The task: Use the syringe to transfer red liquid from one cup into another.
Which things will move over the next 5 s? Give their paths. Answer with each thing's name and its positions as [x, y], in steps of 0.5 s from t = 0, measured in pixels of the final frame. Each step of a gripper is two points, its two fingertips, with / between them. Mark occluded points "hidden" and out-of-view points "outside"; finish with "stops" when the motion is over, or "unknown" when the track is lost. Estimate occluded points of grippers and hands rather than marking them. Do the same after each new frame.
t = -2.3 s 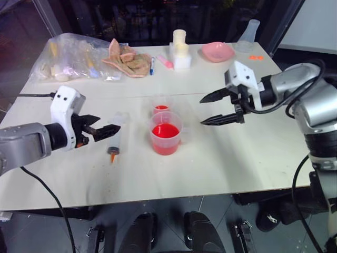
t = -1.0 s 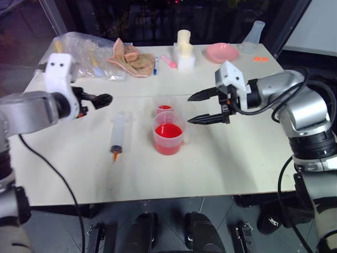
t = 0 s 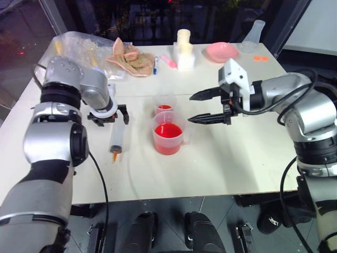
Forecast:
clear syringe with orange tip: [118, 134] [118, 133] [118, 132] [119, 70] [158, 64] [164, 97] [161, 109] [163, 113] [165, 115] [165, 114] [165, 112]
left gripper: [127, 123]/[102, 125] [127, 126]/[107, 128] [124, 126]/[111, 128] [127, 61]/[112, 64] [172, 54]/[154, 50] [176, 91]/[161, 83] [173, 103]/[157, 95] [175, 108]/[160, 99] stops
right gripper: [187, 120]/[189, 99] [189, 121]/[190, 100] [191, 122]/[193, 101] [197, 105]/[203, 86] [212, 70]/[221, 57] [206, 71]/[215, 60] [186, 88]/[193, 78] [167, 96]/[176, 88] [156, 96]/[165, 89] [155, 92]/[161, 88] [156, 88]/[161, 85]

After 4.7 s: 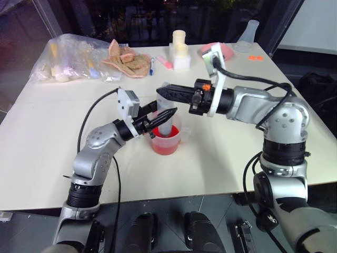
clear syringe with orange tip: [165, 113] [165, 111] [165, 109] [166, 107] [166, 102] [164, 88] [162, 74] [160, 73] [161, 75] [160, 78] [159, 80]
left gripper: [177, 108]/[160, 100] [176, 109]/[160, 101] [177, 110]/[160, 102] [178, 108]/[161, 101] [178, 103]/[160, 96] [175, 88]/[158, 82] [173, 73]/[156, 68] [171, 72]/[154, 68] [172, 74]/[155, 70] [171, 77]/[154, 73] [170, 78]/[153, 74]
right gripper: [156, 90]/[161, 88] [156, 86]/[161, 84] [157, 83]/[162, 81] [172, 82]/[177, 77] [185, 77]/[190, 70] [175, 67]/[182, 59] [164, 56]/[173, 48] [157, 56]/[166, 49] [148, 56]/[161, 48] [151, 55]/[156, 52] [150, 57]/[156, 55]

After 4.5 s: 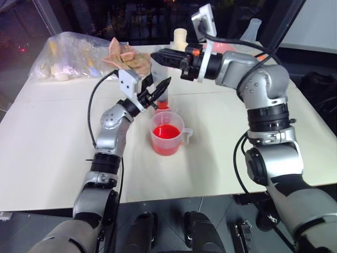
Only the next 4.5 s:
clear syringe with orange tip: [160, 78] [159, 80] [158, 82] [157, 84] [158, 82] [145, 64] [128, 42] [120, 83] [118, 126] [116, 143]
left gripper: [171, 77]/[154, 73] [170, 78]/[153, 74] [168, 79]/[152, 74] [168, 80]/[152, 75] [168, 76]/[152, 72] [154, 54]/[137, 53] [135, 29]/[119, 32] [129, 74]/[112, 76] [129, 116]/[109, 118] [130, 131]/[105, 132]
right gripper: [151, 55]/[156, 52] [150, 57]/[156, 55] [150, 60]/[155, 57] [150, 64]/[155, 62] [148, 62]/[158, 56] [171, 84]/[177, 76] [189, 109]/[194, 97] [192, 117]/[196, 103] [193, 119]/[196, 104] [192, 121]/[195, 105]

